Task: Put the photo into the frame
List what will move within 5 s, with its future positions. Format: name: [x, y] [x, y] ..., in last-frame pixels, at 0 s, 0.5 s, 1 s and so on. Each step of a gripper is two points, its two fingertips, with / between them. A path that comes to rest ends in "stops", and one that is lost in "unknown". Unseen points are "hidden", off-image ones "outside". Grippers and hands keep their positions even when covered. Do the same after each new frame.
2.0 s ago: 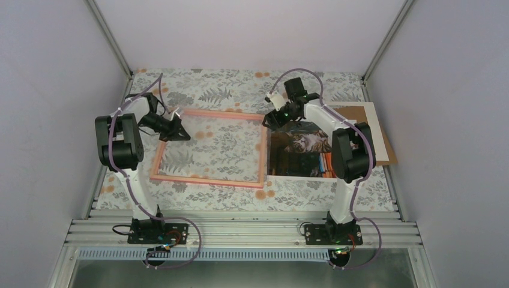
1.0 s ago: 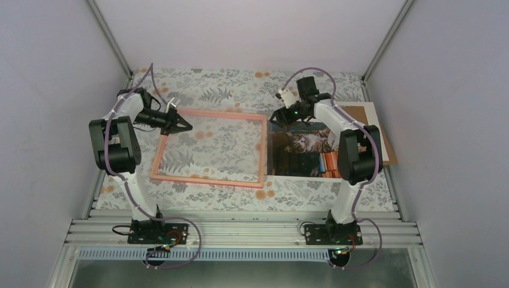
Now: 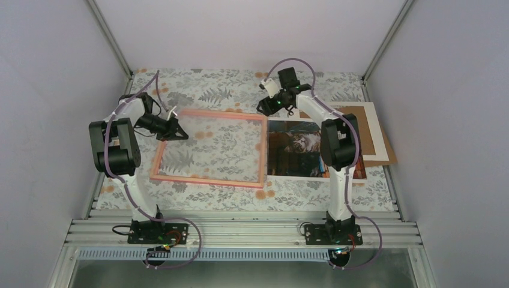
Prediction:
robot's left gripper: [187, 138]/[188, 138] [187, 138]/[188, 138] [183, 140]/[184, 140] [180, 141]/[180, 141] [179, 141]/[179, 141] [181, 140]/[182, 140] [179, 140]/[185, 139] [170, 137]/[190, 139] [163, 134]/[185, 138] [157, 133]/[179, 138] [151, 153]/[172, 163]
robot's right gripper: [257, 110]/[267, 103] [251, 114]/[261, 107] [255, 120]/[264, 113] [256, 121]/[265, 114] [256, 121]/[265, 114] [254, 122]/[263, 116] [252, 125]/[260, 118] [249, 139]/[255, 131] [249, 141]/[254, 133] [247, 144]/[253, 136] [246, 164]/[249, 157]

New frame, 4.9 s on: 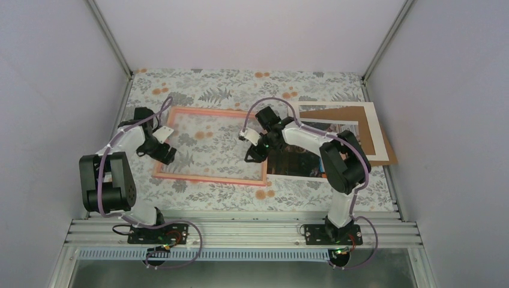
pink wooden picture frame: [214, 146] [214, 146] [214, 146] [214, 146] [214, 146] [212, 145] [199, 141] stops
clear glazing sheet: [214, 146] [214, 146] [214, 146] [214, 146] [214, 146] [212, 145] [199, 141] stops
robot's left gripper: [152, 151]/[172, 160] [148, 156]/[167, 168] [148, 133]/[169, 141] [196, 115]/[211, 131] [267, 128]/[269, 151] [270, 140]/[271, 162] [259, 133]/[261, 155] [283, 123]/[288, 143] [270, 139]/[273, 160] [265, 143]/[267, 164] [279, 98]/[290, 115]
robot's right gripper: [245, 161]/[249, 154] [249, 169]/[251, 163] [253, 148]/[259, 140] [291, 137]/[302, 131] [334, 134]/[348, 134] [332, 139]/[346, 139] [338, 139]/[351, 141] [328, 154]/[340, 156] [314, 152]/[325, 152] [347, 133]/[366, 138] [345, 119]/[360, 125]

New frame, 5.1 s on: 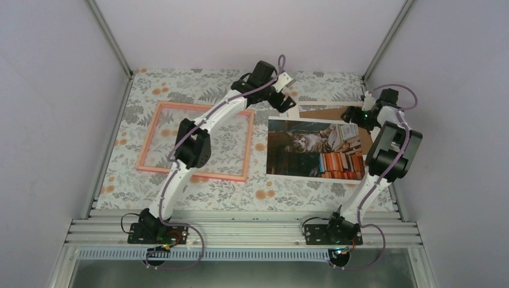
white mat border: [335, 131] [335, 131] [328, 129] [323, 128] [323, 128] [323, 128] [323, 127] [323, 125] [319, 123] [314, 122] [312, 122]
cat photo: [315, 149] [315, 149] [311, 149] [309, 148] [309, 148] [309, 148] [309, 147] [309, 146] [303, 147] [298, 149] [299, 151]
brown backing board: [344, 136] [344, 136] [341, 137] [340, 138] [340, 138] [340, 138] [340, 138] [340, 139] [337, 142] [335, 145] [335, 146]
robot's left gripper: [282, 91]/[295, 106] [274, 100]/[291, 102] [264, 105]/[281, 103] [264, 107]/[279, 102] [271, 115]/[286, 110] [269, 117]/[285, 111] [271, 118]/[287, 111] [278, 114]/[292, 107] [279, 113]/[293, 107] [278, 112]/[290, 109] [275, 110]/[283, 108]
robot's right gripper: [341, 116]/[357, 122] [300, 100]/[312, 105] [285, 101]/[294, 109] [280, 101]/[287, 110] [312, 97]/[324, 100] [334, 101]/[352, 104] [333, 103]/[349, 106] [332, 103]/[347, 106] [322, 103]/[335, 106] [309, 106]/[321, 109] [306, 109]/[317, 112]

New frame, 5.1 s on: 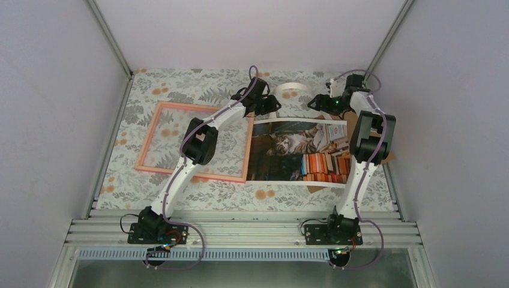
white mat border: [312, 122] [315, 103] [317, 77] [309, 70] [295, 74] [285, 75] [274, 82] [247, 104] [222, 126] [204, 137] [199, 138]
cat photo: [299, 151] [304, 142] [306, 142] [300, 159] stops
robot's left gripper: [274, 109]/[281, 107] [278, 87]/[284, 86] [273, 47]/[281, 48] [259, 33]/[268, 35] [243, 27]/[253, 29] [239, 34]/[248, 36] [222, 39]/[235, 41] [156, 59]/[185, 64] [124, 66]/[156, 69] [113, 75]/[143, 74] [114, 80]/[144, 78]
robot's right gripper: [309, 106]/[321, 109] [331, 84]/[348, 87] [343, 65]/[366, 58] [326, 113]/[344, 96] [335, 101]/[363, 84] [325, 97]/[345, 82] [312, 87]/[312, 87] [264, 98]/[264, 98] [256, 114]/[256, 114] [240, 128]/[240, 128] [232, 128]/[234, 131]

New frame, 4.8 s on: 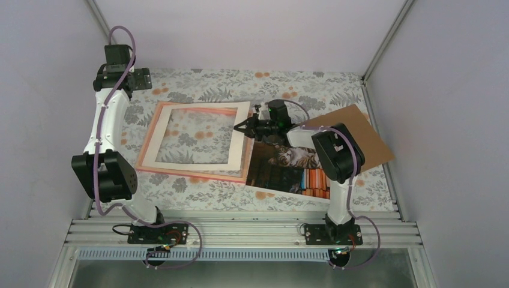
robot's left gripper: [114, 80]/[143, 78] [115, 81]/[144, 78] [116, 83]/[145, 80] [117, 85]/[145, 83] [124, 106]/[149, 106] [203, 108]/[216, 125] [258, 141]/[257, 162] [261, 140]/[261, 161] [269, 142]/[268, 163] [273, 142]/[272, 162] [273, 142]/[272, 162]
robot's right gripper: [234, 128]/[234, 128] [225, 123]/[237, 136] [227, 129]/[243, 143] [230, 120]/[248, 132] [234, 129]/[251, 131] [279, 123]/[292, 119] [341, 146]/[357, 149] [344, 177]/[357, 182] [341, 178]/[348, 184] [344, 168]/[348, 171] [342, 171]/[344, 174]

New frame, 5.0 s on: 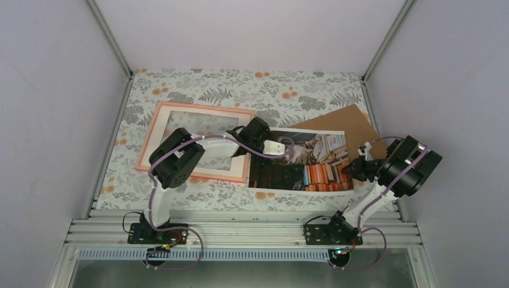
cat photo: [300, 161] [300, 161] [300, 161] [300, 161] [313, 152] [316, 149] [322, 143] [322, 133] [320, 112] [303, 102] [296, 105]
robot's left gripper: [273, 142]/[272, 162] [273, 141]/[272, 162] [273, 141]/[273, 162] [274, 141]/[273, 162] [272, 135]/[275, 158] [266, 114]/[277, 129] [276, 94]/[280, 115] [303, 74]/[299, 104] [304, 51]/[300, 84] [300, 60]/[292, 85] [286, 71]/[286, 72]
robot's right gripper: [342, 172]/[344, 174] [343, 174]/[344, 175] [341, 167]/[344, 169] [337, 167]/[338, 167] [349, 142]/[350, 142] [352, 141]/[353, 141] [350, 127]/[350, 126] [347, 108]/[347, 108] [333, 94]/[333, 94] [317, 77]/[318, 76] [307, 92]/[322, 69]

